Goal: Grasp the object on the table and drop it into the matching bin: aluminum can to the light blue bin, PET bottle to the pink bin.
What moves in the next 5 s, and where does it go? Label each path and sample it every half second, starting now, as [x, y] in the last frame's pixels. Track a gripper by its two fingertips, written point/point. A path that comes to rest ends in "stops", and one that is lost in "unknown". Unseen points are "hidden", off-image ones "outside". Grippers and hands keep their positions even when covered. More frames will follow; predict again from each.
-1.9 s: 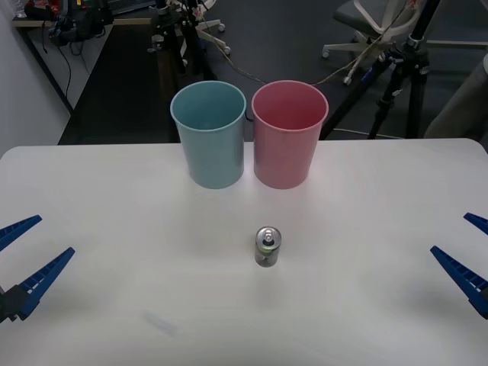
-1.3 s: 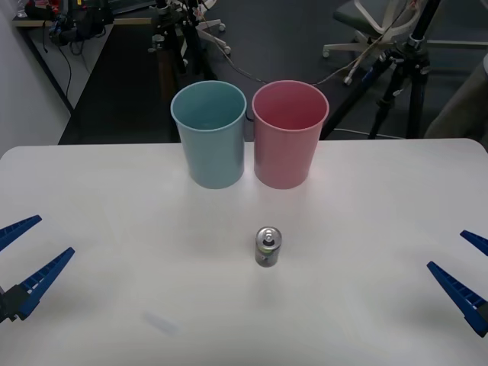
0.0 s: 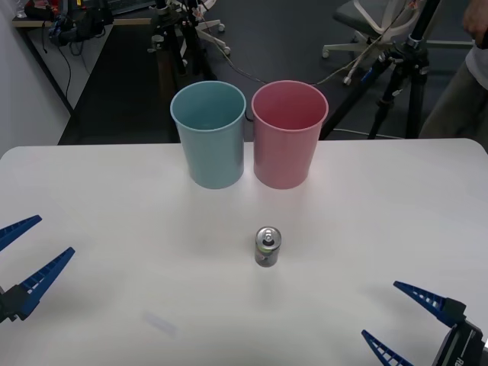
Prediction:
silver aluminum can: [268, 246] [268, 246] [268, 246] [268, 246] [268, 246] [268, 246] [268, 246] [268, 246] [266, 247] [266, 246] [268, 230]
robot's right gripper: [369, 332]/[397, 287] [331, 316]/[361, 276] [297, 296]/[329, 260] [274, 284]/[308, 251] [260, 274]/[293, 242] [252, 260]/[285, 230] [244, 256]/[278, 227] [240, 254]/[274, 225] [252, 244]/[261, 236] [257, 238]/[259, 236] [257, 221]/[260, 219]

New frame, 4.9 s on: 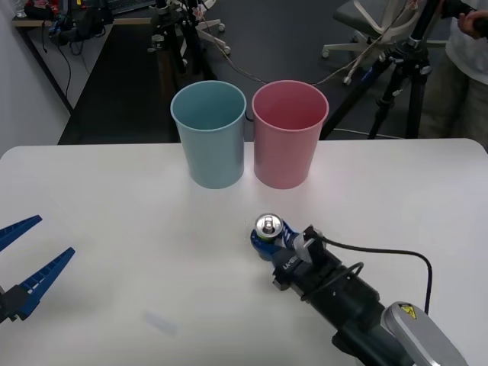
silver aluminum can: [268, 236] [268, 212] [257, 170] [246, 126] [234, 82] [220, 70] [213, 72] [212, 74] hidden hidden hidden
robot's right gripper: [258, 226]/[260, 224] [257, 200]/[259, 198] [250, 154]/[253, 152] [239, 101]/[242, 99] [223, 69]/[226, 68] [210, 56]/[213, 55] [206, 61]/[210, 60] [201, 64]/[213, 60] [184, 69]/[230, 55] [185, 68]/[231, 54] [203, 89]/[249, 72]

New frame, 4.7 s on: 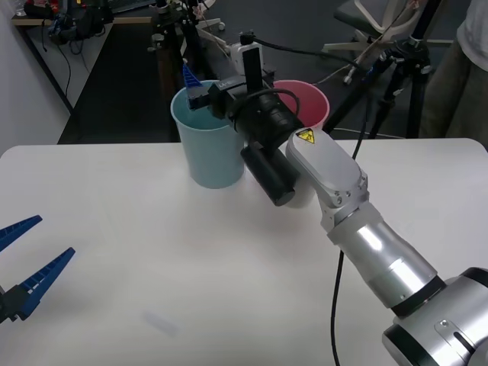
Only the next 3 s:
robot's right gripper: [189, 69]/[235, 55] [214, 103]/[259, 83] [265, 139]/[308, 115] [317, 179]/[355, 154] [368, 222]/[404, 196] [413, 253]/[447, 221] [424, 264]/[459, 231]

